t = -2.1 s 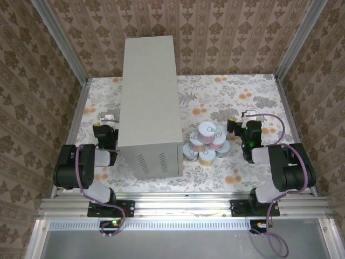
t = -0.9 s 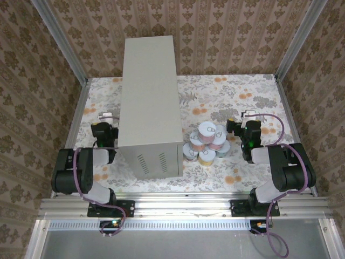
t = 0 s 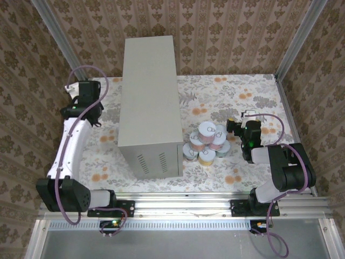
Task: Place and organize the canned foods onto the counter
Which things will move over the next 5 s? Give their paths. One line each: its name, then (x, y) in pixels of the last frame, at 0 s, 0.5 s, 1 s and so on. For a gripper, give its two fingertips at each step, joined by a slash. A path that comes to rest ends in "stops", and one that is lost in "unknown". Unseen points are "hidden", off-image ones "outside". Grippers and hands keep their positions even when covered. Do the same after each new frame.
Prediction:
pink can with pull-tab lid: (207, 132) (207, 132) (207, 132) (207, 132) (207, 132) (207, 132) (207, 132) (208, 132) (208, 131) (209, 124) (205, 112)
robot's left gripper: (68, 113)/(89, 104) (69, 110)/(94, 104) (77, 105)/(103, 101) (86, 104)/(111, 101) (98, 107)/(120, 106) (105, 109)/(126, 110) (110, 109)/(130, 113) (113, 109)/(133, 114) (119, 105)/(138, 112) (125, 106)/(143, 115) (136, 106)/(153, 120)
robot's right gripper: (232, 119)/(251, 119) (238, 106)/(257, 110) (236, 119)/(257, 121) (234, 129)/(256, 129) (216, 139)/(236, 134) (204, 137)/(223, 131) (199, 134)/(218, 129) (198, 132)/(215, 127) (200, 131)/(215, 126) (202, 129)/(217, 124) (200, 111)/(215, 103)

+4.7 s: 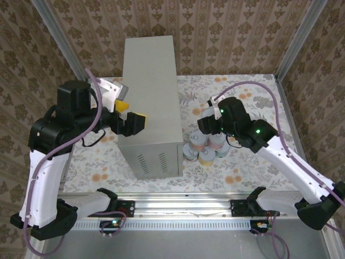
pink can with pull-tab lid: (210, 118) (199, 107) (162, 116) (159, 115) (160, 115) (160, 114) (160, 112) (159, 89) (147, 63) (141, 53) (140, 50)
robot's left gripper: (129, 106)/(146, 118) (141, 106)/(156, 121) (133, 105)/(151, 122) (128, 107)/(146, 124) (127, 108)/(146, 125) (142, 107)/(157, 125) (156, 105)/(169, 120) (158, 88)/(170, 100) (145, 55)/(159, 63) (132, 46)/(146, 52) (134, 43)/(148, 49)
robot's right gripper: (201, 120)/(216, 115) (191, 112)/(204, 101) (158, 122)/(169, 107) (153, 121)/(164, 106) (152, 114)/(170, 93) (195, 120)/(215, 100) (210, 131)/(231, 112) (205, 136)/(224, 118) (201, 138)/(220, 121) (197, 139)/(216, 122) (197, 140)/(216, 124)

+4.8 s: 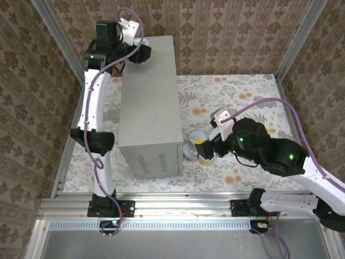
pink can with pull-tab lid: (217, 140) (217, 140) (217, 140) (217, 140) (217, 140) (217, 140) (217, 139) (217, 134) (212, 125) (197, 121) (182, 117)
robot's left gripper: (135, 44)/(148, 49) (131, 39)/(150, 46) (118, 45)/(139, 53) (126, 81)/(146, 93) (127, 98)/(145, 111) (129, 99)/(147, 112) (132, 98)/(149, 110) (134, 97)/(151, 109) (144, 102)/(158, 118) (151, 107)/(163, 127) (160, 111)/(171, 134)
robot's right gripper: (197, 140)/(216, 124) (196, 142)/(215, 127) (195, 143)/(216, 131) (212, 139)/(234, 136) (212, 149)/(230, 146) (212, 145)/(229, 144) (211, 142)/(226, 140) (211, 140)/(225, 138) (211, 124)/(225, 121) (201, 116)/(213, 108) (181, 121)/(189, 110)

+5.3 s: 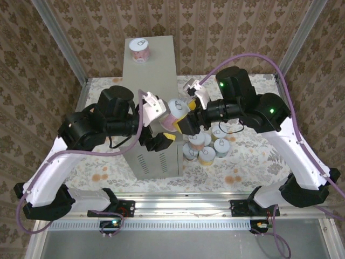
pink can with pull-tab lid: (175, 115) (169, 118) (163, 121) (159, 121) (157, 119) (157, 107) (157, 82) (158, 85) (158, 86) (157, 88) (159, 83)
robot's left gripper: (163, 113)/(173, 137) (162, 116)/(170, 133) (156, 121)/(164, 137) (152, 120)/(161, 135) (152, 118)/(161, 134) (146, 111)/(160, 133) (134, 108)/(151, 129) (131, 107)/(149, 127) (130, 107)/(148, 127) (117, 106)/(139, 124) (114, 108)/(137, 123)
robot's right gripper: (175, 124)/(182, 113) (169, 128)/(176, 116) (160, 126)/(169, 113) (156, 125)/(167, 110) (149, 127)/(160, 113) (146, 118)/(156, 107) (148, 84)/(162, 75) (150, 88)/(165, 77) (148, 89)/(166, 76) (150, 94)/(165, 84) (156, 78)/(171, 70)

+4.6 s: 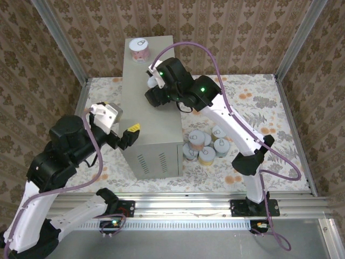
pink can with pull-tab lid: (157, 88) (160, 82) (162, 76) (162, 74) (160, 61) (160, 55) (160, 54) (160, 54) (160, 52) stops
robot's right gripper: (151, 93)/(166, 83) (155, 78)/(172, 69) (154, 84)/(172, 73) (159, 83)/(173, 75) (158, 68)/(172, 61) (156, 64)/(171, 57) (156, 67)/(173, 58) (159, 66)/(173, 59) (160, 62)/(173, 57) (159, 62)/(172, 56) (158, 62)/(175, 55)

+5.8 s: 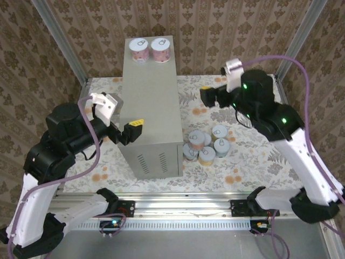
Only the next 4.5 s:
orange can with pull-tab lid: (197, 140) (197, 140) (197, 140) (197, 140) (197, 140) (197, 140) (197, 139) (198, 126) (197, 101) (182, 93)
robot's left gripper: (122, 102)/(143, 120) (147, 109)/(162, 129) (169, 120)/(181, 143) (180, 125)/(190, 150) (176, 123)/(187, 148) (171, 122)/(183, 147) (170, 121)/(182, 146) (163, 117)/(177, 142) (137, 104)/(156, 126) (123, 103)/(145, 122)
robot's right gripper: (204, 87)/(228, 78) (216, 135)/(237, 130) (204, 153)/(223, 147) (194, 150)/(212, 144) (190, 142)/(205, 137) (190, 140)/(206, 135) (190, 139)/(204, 135) (191, 127)/(205, 122) (190, 98)/(205, 90) (174, 94)/(189, 85)

